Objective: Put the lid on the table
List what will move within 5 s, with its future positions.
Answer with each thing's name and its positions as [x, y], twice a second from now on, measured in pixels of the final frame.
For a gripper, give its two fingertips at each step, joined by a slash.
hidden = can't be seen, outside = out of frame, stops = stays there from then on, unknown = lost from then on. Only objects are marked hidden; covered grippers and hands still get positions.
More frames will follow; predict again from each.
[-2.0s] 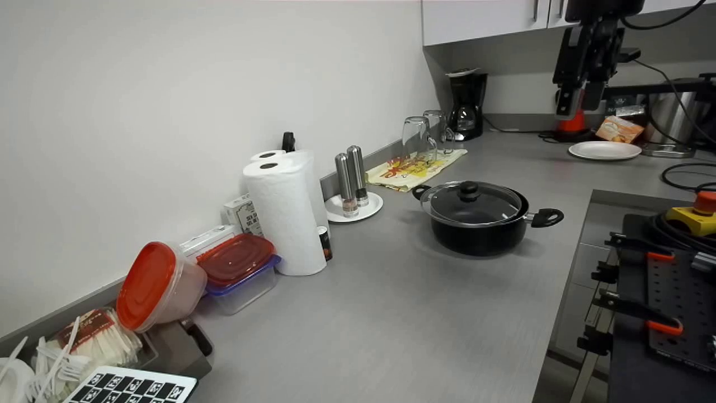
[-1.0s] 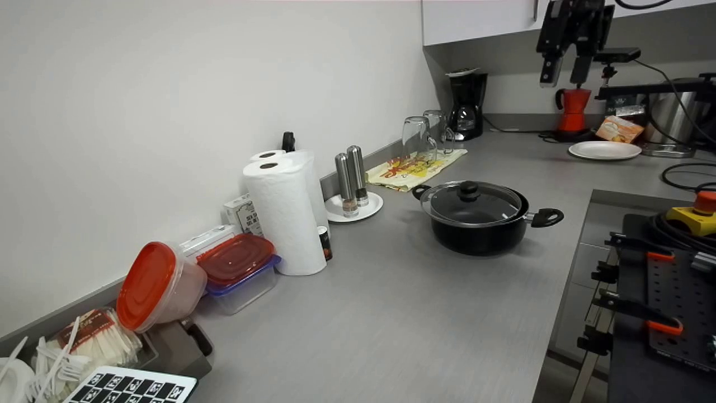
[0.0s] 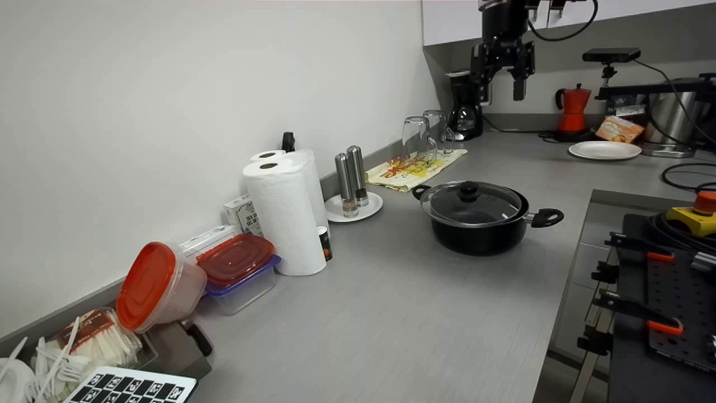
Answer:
gripper: [518, 101]/[487, 106] [508, 132]/[477, 140] [496, 135]/[464, 141] [487, 153]/[456, 160] [481, 163]/[451, 172] [488, 164]/[458, 173] [488, 174]/[458, 184] [491, 178]/[461, 188] [489, 177]/[458, 186] [487, 177]/[456, 186] [487, 183]/[460, 191]

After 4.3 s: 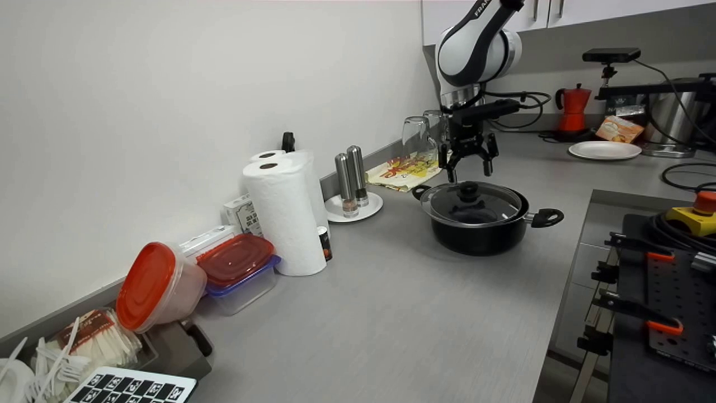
glass lid with black knob: [473, 204] [473, 204] [472, 195] [470, 184] [468, 172] [456, 142] [420, 153] [389, 175] [383, 228] [381, 265] [384, 275]
gripper: [487, 176]/[456, 185] [488, 181]/[457, 189] [482, 188]/[466, 193] [481, 187]/[465, 191] [481, 158]/[464, 161] [472, 123]/[455, 128] [432, 108]/[416, 117] [398, 150]/[384, 162] [390, 205]/[377, 218] [389, 242]/[375, 254] [394, 254]/[381, 266]

